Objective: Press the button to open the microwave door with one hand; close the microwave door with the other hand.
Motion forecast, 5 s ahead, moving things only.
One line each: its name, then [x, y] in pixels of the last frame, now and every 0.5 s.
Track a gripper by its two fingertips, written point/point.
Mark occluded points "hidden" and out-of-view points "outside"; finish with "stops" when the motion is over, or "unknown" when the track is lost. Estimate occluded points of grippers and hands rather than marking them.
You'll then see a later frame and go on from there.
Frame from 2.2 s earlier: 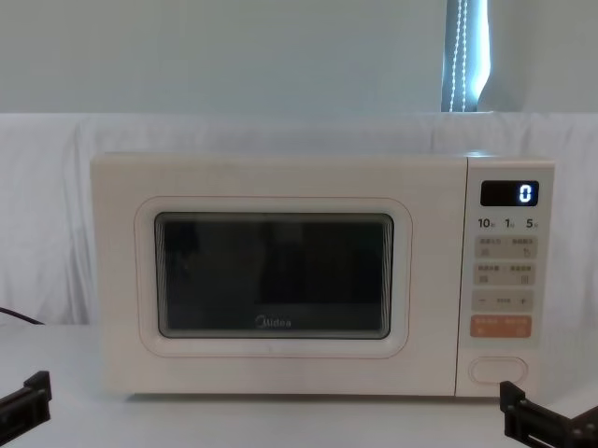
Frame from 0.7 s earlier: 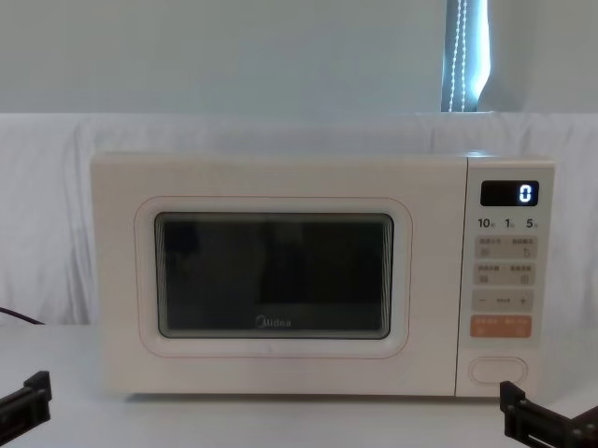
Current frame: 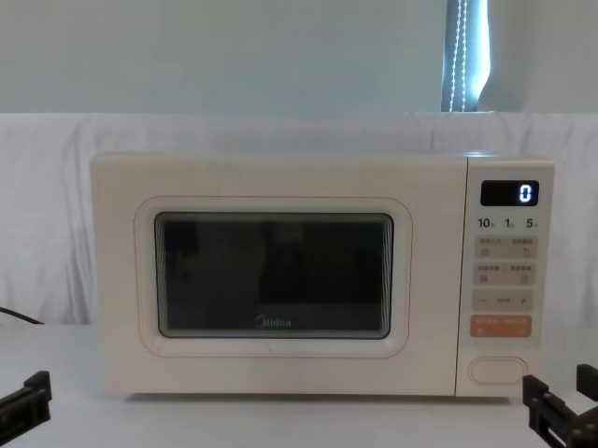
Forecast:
right gripper: [529, 386]/[582, 377] [557, 386]/[567, 385] [554, 382]/[565, 380] [542, 370]/[552, 368] [518, 354]/[528, 353] [497, 353]/[507, 352] [491, 358]/[500, 357] [496, 364]/[505, 363] [503, 370]/[513, 369] stops

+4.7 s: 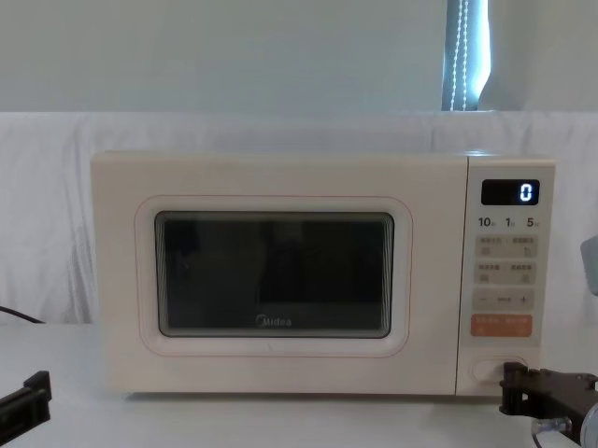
cream microwave door with window: [278, 275] [278, 275] [278, 275] [278, 275] [278, 275] [278, 275] [282, 281] [256, 288] [208, 295] [161, 301] [142, 303]
right gripper: [507, 372]/[517, 371] [503, 366]/[512, 365] [501, 366]/[510, 365] [499, 366]/[508, 365] [498, 366]/[507, 365] [497, 367]/[506, 366] [496, 366]/[505, 365] [503, 362]/[512, 361] [514, 355]/[523, 354] [525, 348]/[534, 347] [536, 357]/[546, 356]

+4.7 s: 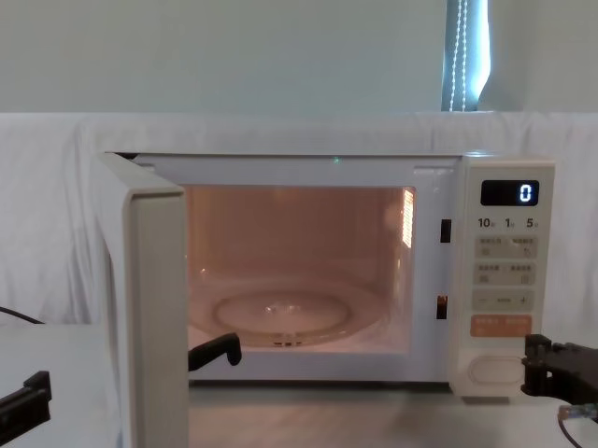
cream microwave door with window: [142, 303] [142, 303] [142, 303] [142, 303] [142, 303] [142, 303] [142, 303] [142, 303] [142, 303] [142, 303] [175, 305]
left gripper: [44, 384]/[0, 379] [44, 384]/[0, 379] [44, 384]/[0, 379] [38, 384]/[0, 379] [23, 384]/[0, 381] [9, 384]/[0, 382] [3, 358]/[0, 357] [3, 316]/[0, 314] [13, 274]/[8, 272] [62, 233]/[50, 231] [116, 230]/[105, 228]
right gripper: [529, 345]/[538, 344] [541, 365]/[551, 364] [548, 377]/[558, 376] stops

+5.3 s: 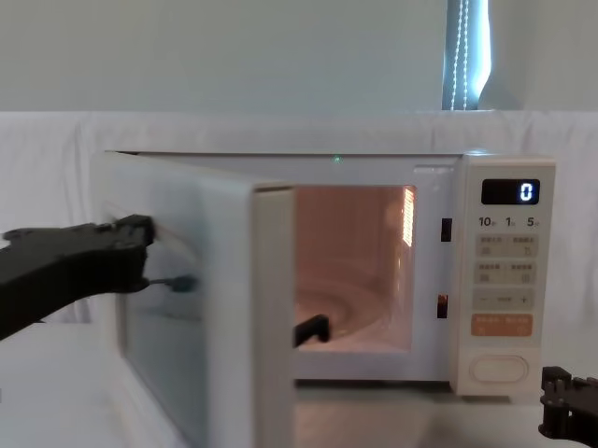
cream microwave door with window: [194, 306] [242, 303] [273, 298] [282, 290] [284, 284] [283, 281] [282, 279] [281, 277] [281, 277] [280, 276] [278, 271]
left gripper: [149, 228]/[138, 226] [212, 223]/[202, 221] [268, 218]/[258, 216] [304, 211]/[294, 210] [322, 205]/[312, 203] [329, 199]/[320, 198] [337, 194]/[327, 193] [341, 192]/[332, 191] [343, 195]/[334, 194] [343, 195]/[334, 194] [341, 203]/[332, 202]

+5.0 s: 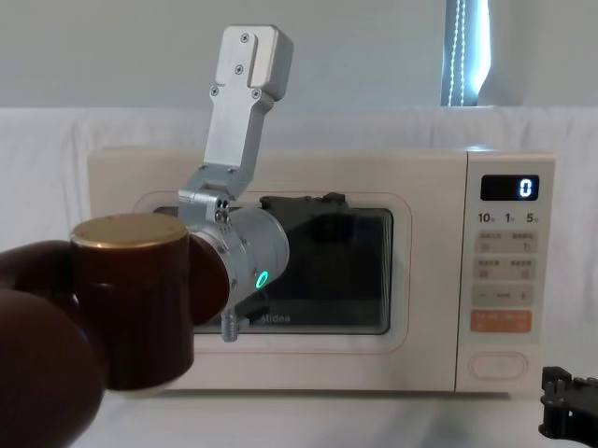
left gripper: [341, 203]/[332, 202] [336, 201]/[327, 200] [270, 231]/[260, 230] [173, 273]/[163, 271] [107, 327]/[96, 325] [78, 359]/[67, 357] [75, 365]/[64, 363] [88, 363]/[60, 361] [109, 362]/[44, 359] [121, 363]/[31, 358] [123, 363]/[29, 358]
right gripper: [547, 378]/[557, 377] [547, 378]/[557, 377] [547, 378]/[557, 377] [547, 378]/[557, 377] [547, 378]/[557, 377] [547, 378]/[557, 377] [540, 377]/[560, 376] [521, 377]/[573, 373] [507, 379]/[587, 372] stops

